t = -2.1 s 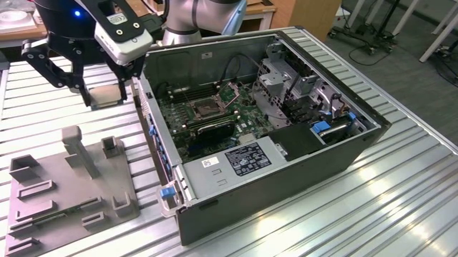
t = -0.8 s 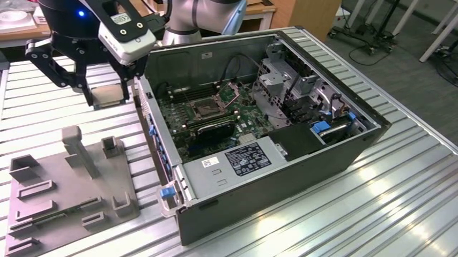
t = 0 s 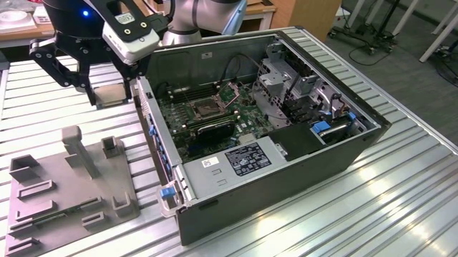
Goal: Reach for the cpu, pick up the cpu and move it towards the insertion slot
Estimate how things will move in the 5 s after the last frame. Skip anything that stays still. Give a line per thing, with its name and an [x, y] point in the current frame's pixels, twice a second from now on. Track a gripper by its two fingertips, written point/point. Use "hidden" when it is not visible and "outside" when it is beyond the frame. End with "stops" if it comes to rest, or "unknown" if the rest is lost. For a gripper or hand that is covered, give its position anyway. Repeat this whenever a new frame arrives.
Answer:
square silver CPU chip: [111, 96] [112, 95] [113, 95] [115, 95] [116, 94] [118, 94] [119, 94] [122, 93] [124, 93] [127, 92] [130, 92]
black two-finger gripper: [94, 104]/[129, 98] [95, 104]/[130, 97] [96, 104]/[131, 97] [97, 104]/[132, 96] [99, 103]/[134, 96] [101, 103]/[136, 96] [103, 102]/[137, 96] [106, 102]/[140, 95] [108, 101]/[142, 95] [111, 100]/[145, 94] [114, 100]/[147, 93]

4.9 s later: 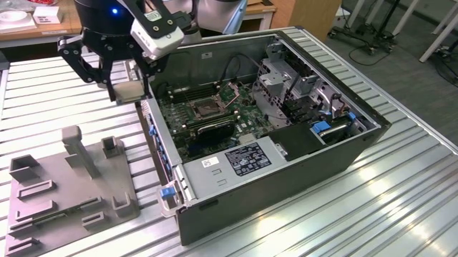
square silver CPU chip: [130, 92] [131, 92] [134, 91] [136, 91] [139, 90] [142, 89] [144, 89] [147, 88] [149, 88] [151, 87] [154, 87]
black two-finger gripper: [113, 100]/[147, 94] [115, 99]/[149, 93] [118, 99]/[151, 93] [121, 98]/[153, 92] [123, 98]/[156, 91] [126, 97]/[158, 91] [129, 97]/[161, 90] [131, 96]/[163, 90] [134, 95]/[166, 89] [136, 95]/[168, 89] [139, 94]/[170, 88]

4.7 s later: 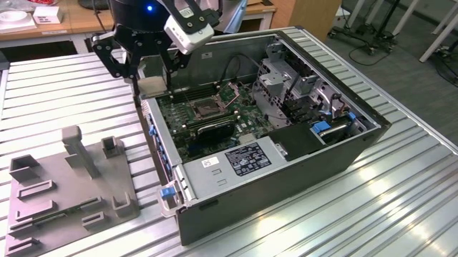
square silver CPU chip: [152, 87] [155, 87] [158, 86] [160, 85] [163, 85] [167, 84] [170, 83] [173, 82] [176, 82] [180, 81] [183, 81]
black two-finger gripper: [137, 94]/[169, 89] [140, 94]/[171, 88] [143, 93]/[174, 88] [145, 93]/[177, 87] [149, 92]/[179, 86] [153, 91]/[183, 85] [156, 91]/[186, 84] [159, 90]/[188, 84] [163, 89]/[192, 83] [166, 89]/[195, 83] [169, 88]/[198, 82]

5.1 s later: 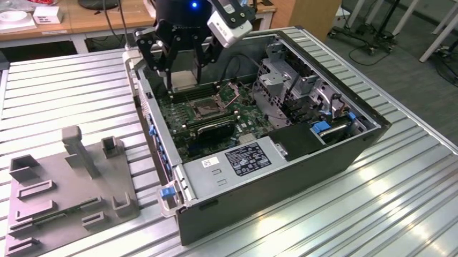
square silver CPU chip: [183, 81] [184, 80] [185, 80] [186, 80] [190, 79] [194, 78] [198, 77] [200, 77] stops
black two-finger gripper: [170, 88]/[198, 82] [171, 87]/[199, 82] [171, 87]/[200, 81] [173, 87]/[201, 81] [177, 86]/[205, 80] [181, 85]/[208, 79] [185, 85]/[212, 79] [188, 84]/[215, 78] stops

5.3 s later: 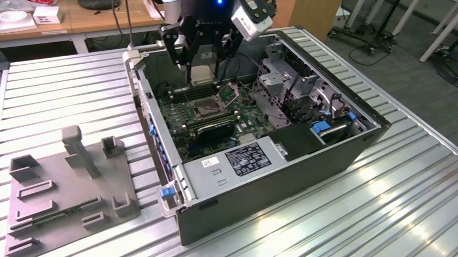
square silver CPU chip: [202, 74] [203, 73] [204, 71] [206, 69] [207, 66] [209, 63] [211, 61] [213, 58] [215, 56] [218, 54] [218, 52]
black two-finger gripper: [189, 81]/[216, 76] [190, 80]/[217, 74] [191, 77]/[217, 73] [193, 75]/[219, 70] [195, 72]/[221, 67] [197, 69]/[222, 65] [199, 67]/[224, 62] [202, 64]/[226, 60] [204, 61]/[228, 57] [207, 59]/[230, 55] [207, 57]/[230, 53]

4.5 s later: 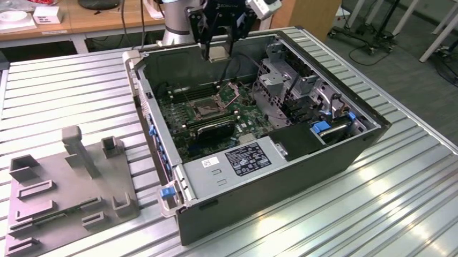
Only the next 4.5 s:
black two-finger gripper: [207, 59]/[230, 55] [207, 57]/[230, 53] [207, 55]/[230, 51] [207, 54]/[230, 51] [206, 54]/[229, 50] [206, 54]/[229, 50] [205, 53]/[227, 49] [204, 53]/[226, 48] stops

